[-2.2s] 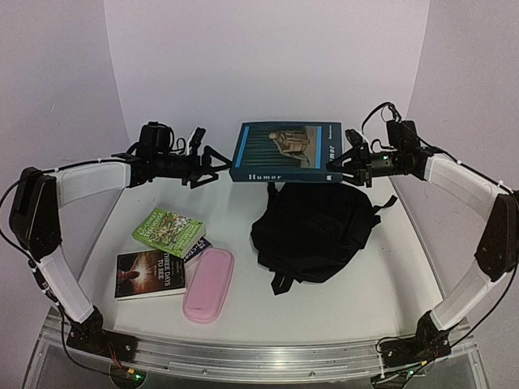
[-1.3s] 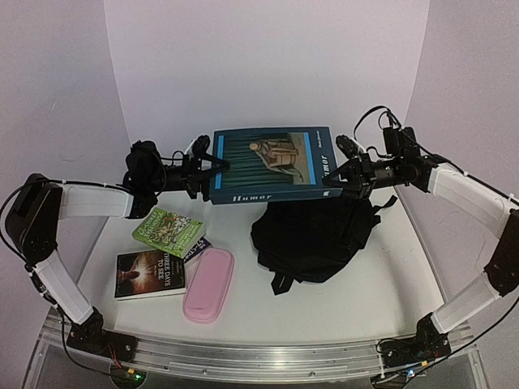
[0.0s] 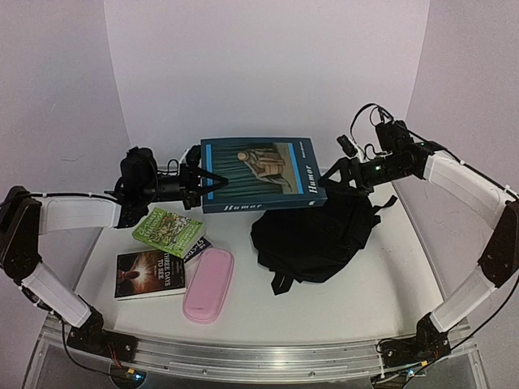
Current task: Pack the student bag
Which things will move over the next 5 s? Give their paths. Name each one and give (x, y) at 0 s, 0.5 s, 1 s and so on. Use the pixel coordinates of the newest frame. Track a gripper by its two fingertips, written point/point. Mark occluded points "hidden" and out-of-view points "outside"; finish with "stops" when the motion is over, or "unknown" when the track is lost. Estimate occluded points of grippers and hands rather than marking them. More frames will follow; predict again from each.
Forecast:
teal Humor book: (261, 175) (214, 159) (182, 158) (179, 163) (178, 166) (181, 173) (203, 195) (226, 206) (247, 207) (273, 203) (296, 200)
black backpack: (313, 228) (313, 228) (313, 228) (312, 230) (311, 228) (308, 224) (300, 216) (297, 213) (293, 218) stops
left gripper: (228, 182)/(222, 186) (191, 169)/(187, 175) (166, 169)/(161, 176) (163, 173)/(159, 180) (162, 176)/(158, 182) (164, 183)/(160, 189) (181, 204)/(176, 210) (204, 212)/(199, 218) (229, 212)/(223, 218) (256, 204)/(251, 210) (281, 199)/(276, 206)
right gripper: (318, 182)/(332, 195) (312, 211)/(329, 222) (283, 249)/(303, 262) (278, 257)/(291, 265) (286, 232)/(293, 236) (295, 200)/(299, 202) (300, 173)/(303, 175) (299, 165)/(302, 168) (290, 169)/(293, 172) (283, 173)/(287, 175) (285, 173)/(288, 175)

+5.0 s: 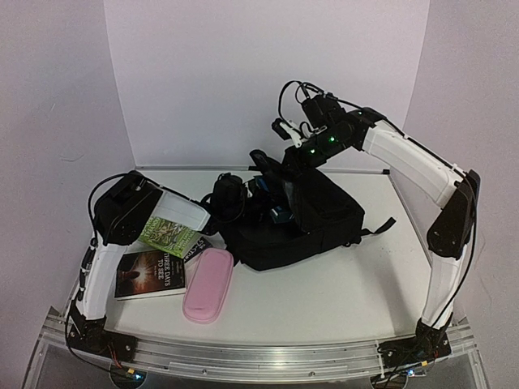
teal Humor book: (296, 200) (297, 204) (302, 207) (308, 210) (310, 210) (311, 211) (318, 211) hidden hidden hidden hidden
black backpack: (294, 216) (292, 216) (295, 216) (297, 217) (299, 215) (301, 212) (309, 211) (313, 216) (313, 220) stops
left gripper: (281, 199)/(276, 206) (280, 200)/(274, 208) (282, 205)/(270, 217) (284, 209)/(265, 226) (284, 197)/(265, 216) (282, 184)/(259, 204) (234, 183)/(206, 202) (175, 198)/(150, 218) (152, 211)/(132, 233) (148, 220)/(134, 242) (147, 223)/(139, 242)
right gripper: (285, 173)/(288, 175) (289, 171)/(292, 174) (291, 172)/(294, 175) (293, 173)/(296, 176) (303, 170)/(306, 173) (313, 167)/(317, 170) (324, 168)/(328, 170) (310, 189)/(323, 192) (294, 207)/(314, 210) (289, 212)/(310, 214) (287, 214)/(309, 217)

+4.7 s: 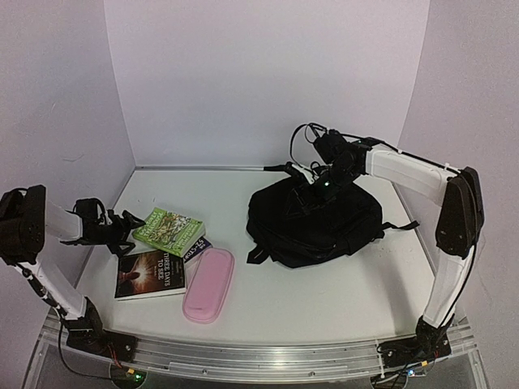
green Treehouse book: (170, 232) (172, 231) (175, 229) (162, 207) (188, 186) (225, 171) (245, 152) (258, 143) (269, 152) (280, 164) (280, 179)
left gripper: (146, 224)/(135, 246) (147, 224)/(141, 239) (144, 219)/(141, 227) (131, 197)/(129, 205) (155, 176)/(153, 185) (192, 163)/(190, 172) (211, 146)/(209, 155) (222, 144)/(221, 155) (236, 152)/(232, 169) (250, 165)/(241, 186) (252, 182)/(244, 193)
right gripper: (287, 214)/(309, 216) (287, 213)/(309, 216) (286, 205)/(308, 209) (270, 185)/(291, 195) (257, 181)/(277, 202) (253, 174)/(269, 200) (257, 167)/(271, 191) (278, 148)/(284, 157) (290, 155)/(296, 162) (303, 166)/(309, 170) (306, 181)/(312, 185)

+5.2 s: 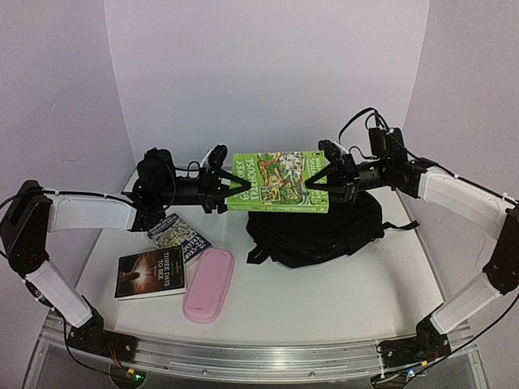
teal Humor book: hidden hidden hidden hidden hidden hidden (319, 216) (313, 217) (308, 218) stops
black backpack: (313, 220) (313, 220) (313, 220) (313, 220) (313, 220) (313, 220) (311, 219) (305, 217) (301, 216) (298, 218) (297, 219)
green Treehouse book: (278, 182) (273, 193) (211, 181) (182, 197) (179, 200) (179, 201) (193, 208) (220, 214) (257, 208) (290, 201) (304, 203)
left gripper: (251, 186)/(245, 190) (250, 195)/(244, 200) (198, 185)/(193, 191) (173, 199)/(169, 205) (169, 202)/(165, 208) (170, 203)/(165, 209) (182, 210)/(178, 216) (208, 215)/(203, 220) (249, 208)/(244, 213) (278, 201)/(273, 207) (286, 201)/(281, 207)
right gripper: (305, 184)/(311, 188) (298, 184)/(315, 202) (290, 187)/(308, 197) (268, 220)/(284, 227) (264, 227)/(279, 235) (269, 229)/(274, 232) (273, 202)/(277, 205) (282, 183)/(285, 186) (281, 175)/(284, 177) (276, 175)/(279, 177) (276, 174)/(280, 177)

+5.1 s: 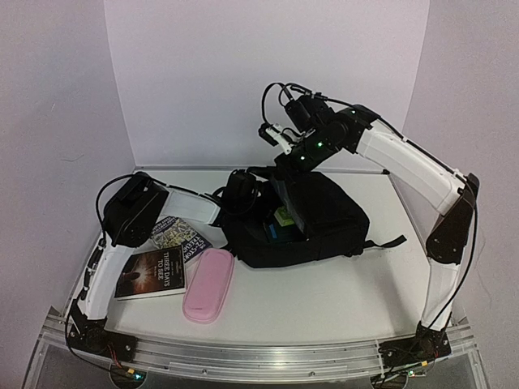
green Treehouse book: (305, 203) (307, 205) (310, 207) (313, 208) (316, 207) (316, 208) hidden hidden hidden hidden hidden
left gripper: (287, 201)/(282, 207) (288, 204)/(276, 214) (288, 207)/(269, 222) (290, 209)/(268, 225) (290, 198)/(270, 215) (258, 190)/(238, 210) (202, 210)/(180, 233) (163, 240)/(140, 264) (165, 249)/(144, 274) (160, 241)/(142, 266) (155, 221)/(142, 242)
right gripper: (277, 174)/(280, 177) (279, 173)/(282, 176) (281, 172)/(285, 175) (286, 171)/(289, 173) (299, 167)/(302, 170) (303, 174)/(308, 177) (277, 200)/(287, 203) (236, 231)/(254, 234) (223, 244)/(240, 247) (219, 250)/(234, 254) (220, 251)/(231, 254)

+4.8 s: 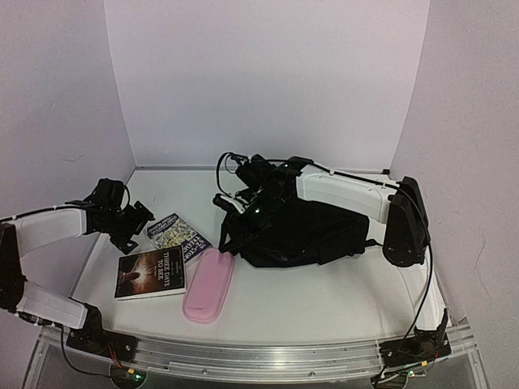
purple Treehouse book: (179, 241) (181, 240) (185, 236) (190, 230) (194, 220) (204, 204) (212, 189) (218, 174) (226, 169) (235, 166) (249, 155)
left gripper: (154, 219)/(138, 245) (157, 224)/(148, 239) (161, 220)/(158, 228) (168, 207)/(165, 212) (175, 191)/(173, 194) (189, 171)/(186, 174) (200, 153)/(197, 156) (209, 136)/(207, 139) (207, 127)/(202, 137) (200, 120)/(193, 141) (219, 137)/(213, 157)
right gripper: (220, 250)/(233, 254) (221, 253)/(228, 255) (226, 246)/(231, 248) (233, 231)/(244, 233) (236, 214)/(252, 216) (235, 206)/(254, 209) (234, 199)/(251, 205) (230, 189)/(246, 201) (235, 176)/(247, 186) (244, 162)/(249, 167) (257, 151)/(262, 156)

